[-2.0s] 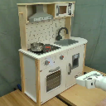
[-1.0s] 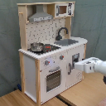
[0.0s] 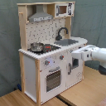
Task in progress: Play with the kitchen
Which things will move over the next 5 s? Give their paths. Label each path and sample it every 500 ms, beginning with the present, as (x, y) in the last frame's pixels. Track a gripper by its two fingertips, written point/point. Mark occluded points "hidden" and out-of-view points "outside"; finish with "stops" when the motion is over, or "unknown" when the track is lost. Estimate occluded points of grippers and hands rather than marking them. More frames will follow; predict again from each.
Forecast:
gripper: (71, 51)/(78, 48) (70, 45)/(77, 42) (69, 40)/(75, 37) (66, 36)/(73, 33) (65, 30)/(71, 28) (63, 27)/(70, 25) (62, 23)/(69, 22) (61, 19)/(68, 18) (59, 18)/(66, 16) (58, 17)/(64, 16) (55, 15)/(62, 15)

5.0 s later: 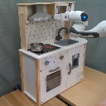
white toy microwave door: (64, 10) (64, 10) (64, 10) (64, 10) (64, 10) (64, 10) (64, 10) (64, 10) (65, 10) (66, 10) (67, 10)
gripper: (55, 15)/(62, 15) (53, 14)/(60, 13) (52, 13)/(59, 13) (55, 13)/(55, 13) (55, 13)/(55, 13) (52, 13)/(59, 13) (53, 14)/(60, 13) (57, 13)/(57, 13) (60, 13)/(60, 13) (62, 13)/(62, 13) (64, 14)/(64, 14)

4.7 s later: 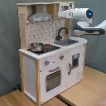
gripper: (62, 13)/(62, 13) (64, 14)/(64, 14) (66, 14)/(66, 14) (62, 13)/(68, 12) (62, 8)/(68, 8) (61, 7)/(66, 7) (59, 7)/(65, 8) (58, 8)/(64, 10) (57, 9)/(62, 12) (56, 10)/(61, 13) (55, 11)/(60, 15)

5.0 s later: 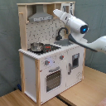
gripper: (55, 11)/(60, 15) (54, 11)/(58, 16) (53, 12)/(57, 17) (52, 12)/(57, 18) (53, 11)/(56, 18) (54, 8)/(57, 17) (55, 8)/(57, 17) (56, 8)/(57, 17) (56, 8)/(56, 17) (57, 8)/(57, 17) (57, 13)/(57, 13)

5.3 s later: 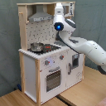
white toy microwave door: (67, 10) (67, 10) (67, 10) (67, 10) (68, 10) (70, 11) (72, 11) (75, 11) (77, 11) (79, 11) (80, 10)
gripper: (59, 12)/(59, 12) (61, 10)/(61, 10) (57, 9)/(57, 9) (58, 9)/(58, 9) (63, 10)/(63, 10) (67, 12)/(67, 12) (71, 13)/(71, 13) (75, 13)/(75, 13) (78, 12)/(78, 12) (82, 12)/(82, 12) (79, 13)/(79, 13)

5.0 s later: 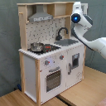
gripper: (79, 13)/(79, 13) (78, 9)/(77, 14) (77, 6)/(76, 16) (69, 7)/(70, 16) (61, 10)/(63, 19) (55, 17)/(59, 25) (50, 28)/(55, 35) (47, 40)/(52, 46) (48, 49)/(53, 53) (49, 53)/(54, 58) (50, 58)/(55, 63)

